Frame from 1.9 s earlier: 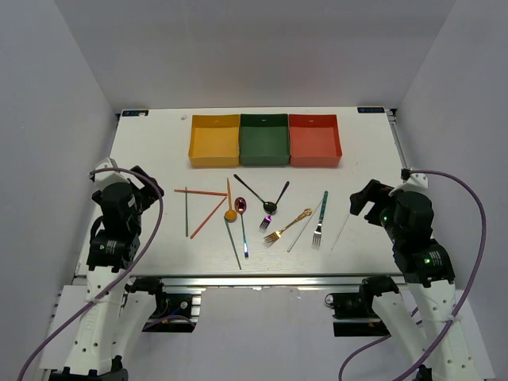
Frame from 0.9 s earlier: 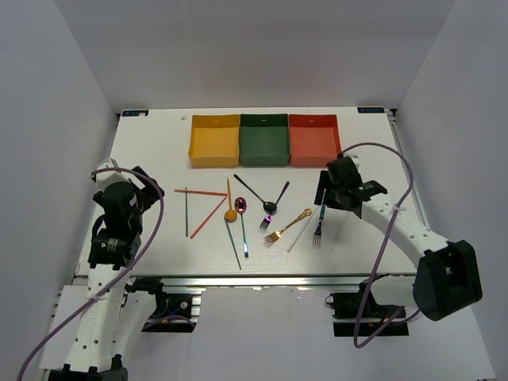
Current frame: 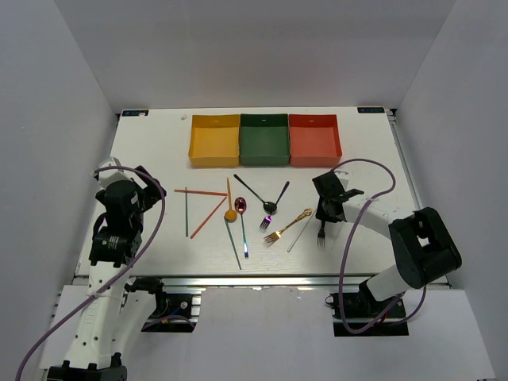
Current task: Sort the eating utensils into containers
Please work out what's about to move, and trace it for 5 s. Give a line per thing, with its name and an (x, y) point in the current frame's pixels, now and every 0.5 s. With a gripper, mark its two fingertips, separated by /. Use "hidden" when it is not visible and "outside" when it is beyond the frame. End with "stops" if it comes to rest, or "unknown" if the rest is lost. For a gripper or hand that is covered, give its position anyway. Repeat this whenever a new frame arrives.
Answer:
green-handled silver fork: (323, 220) (327, 214) (318, 150) (312, 127) (312, 141) stops
gold fork: (287, 226) (287, 226) (287, 226) (287, 226) (287, 226) (287, 226) (287, 226) (287, 226) (287, 226) (289, 222) (293, 184)
robot's right gripper: (322, 216)/(327, 217) (326, 210)/(328, 210) (315, 140)/(318, 141) (309, 124)/(312, 125) (305, 122)/(320, 132) (292, 165)/(314, 176) (280, 198)/(298, 211) (284, 218)/(294, 228) (286, 226)/(290, 229) (287, 227)/(287, 227) (289, 188)/(289, 188)

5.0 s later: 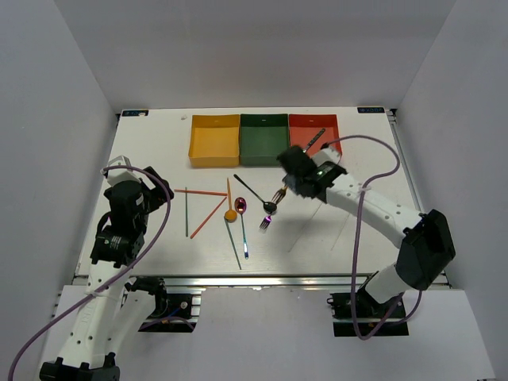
gold fork: (293, 180) (314, 125) (317, 124) (317, 135) (317, 144) stops
purple fork: (275, 206) (275, 206) (275, 206) (275, 206) (275, 206) (275, 206) (275, 206) (277, 208) (282, 211) (288, 209) (296, 173)
robot's right gripper: (293, 181)/(293, 181) (312, 112)/(312, 112) (318, 126)/(318, 126) (312, 123)/(321, 131) (274, 156)/(298, 164) (278, 187)/(297, 195) (276, 198)/(286, 203) (280, 202)/(282, 203) (289, 206)/(289, 206) (293, 203)/(293, 203) (312, 132)/(312, 132)

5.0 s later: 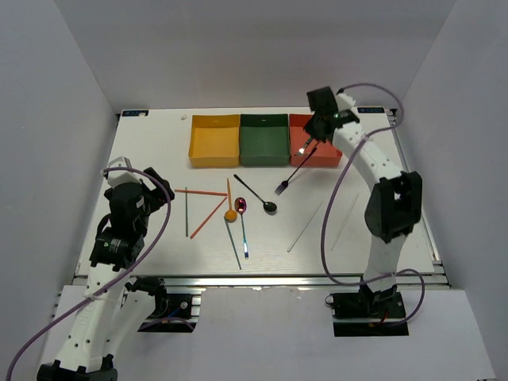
purple fork: (296, 171) (297, 182) (297, 182) (297, 182) (301, 183) (305, 178) (308, 143) (315, 133) (314, 143) stops
robot's right gripper: (312, 132)/(312, 132) (302, 161)/(321, 171) (290, 169)/(308, 183) (291, 183)/(300, 191) (295, 189)/(295, 190) (300, 197)/(300, 197) (304, 134)/(304, 134) (310, 133)/(313, 135) (302, 128)/(323, 139) (252, 184)/(268, 176) (251, 198)/(256, 194)

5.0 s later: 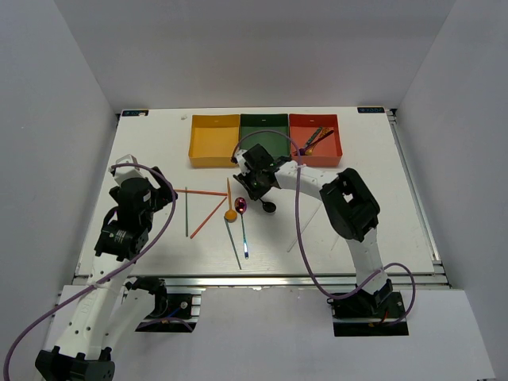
black spoon: (256, 194) (254, 190) (258, 137) (264, 138) (265, 144) stops
iridescent spoon: (243, 227) (243, 227) (243, 227) (243, 227) (243, 227) (243, 227) (243, 227) (245, 227) (246, 217) (256, 170) (263, 129)
robot's right gripper: (251, 198)/(256, 194) (256, 198)/(256, 198) (256, 128)/(256, 128) (263, 137)/(263, 137) (259, 136)/(277, 124) (243, 167)/(267, 161) (240, 220)/(251, 218) (242, 226)/(246, 225) (248, 224)/(248, 224) (255, 160)/(255, 160) (259, 127)/(259, 127)

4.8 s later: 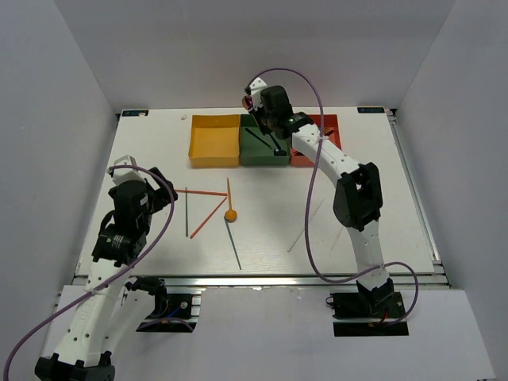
iridescent spoon: (263, 124) (262, 136) (262, 144) hidden (262, 144) (262, 144) hidden (262, 144) stops
orange spoon: (229, 201) (229, 201) (229, 201) (229, 201) (229, 200) (233, 197) (246, 173) (260, 145) (264, 141) (262, 148) (262, 148)
robot's left gripper: (143, 195)/(170, 182) (146, 195)/(173, 183) (148, 195)/(175, 183) (147, 195)/(173, 183) (146, 194)/(172, 183) (145, 194)/(172, 182) (145, 194)/(172, 182) (147, 195)/(173, 183) (148, 195)/(175, 184) (152, 194)/(179, 184) (153, 193)/(180, 183)
robot's right gripper: (261, 123)/(261, 123) (256, 130)/(263, 123) (254, 138)/(275, 128) (222, 195)/(233, 191) (224, 204)/(233, 201) (231, 203)/(233, 203) (251, 201)/(251, 201) (266, 128)/(266, 128) (261, 137)/(276, 120) (297, 162)/(323, 161) (334, 213)/(354, 221)

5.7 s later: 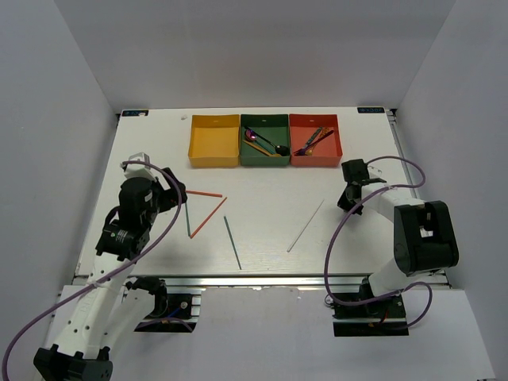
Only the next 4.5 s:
white chopstick: (342, 221) (314, 205) (263, 209) (237, 213) (227, 194) (219, 142) (217, 130) (222, 134) (219, 137) (214, 142)
robot's left gripper: (156, 193)/(183, 184) (194, 187)/(213, 182) (228, 181)/(237, 183) (226, 186)/(236, 186) (225, 170)/(225, 170) (196, 104)/(197, 104) (204, 106)/(204, 106) (203, 113)/(216, 102) (192, 90)/(211, 76) (164, 126)/(187, 109)
robot's right gripper: (347, 210)/(347, 210) (321, 190)/(321, 190) (255, 201)/(255, 201) (227, 204)/(227, 204) (241, 193)/(256, 192) (288, 194)/(309, 195) (287, 201)/(309, 199) (286, 204)/(308, 203) (298, 206)/(322, 214) (302, 210)/(325, 222)

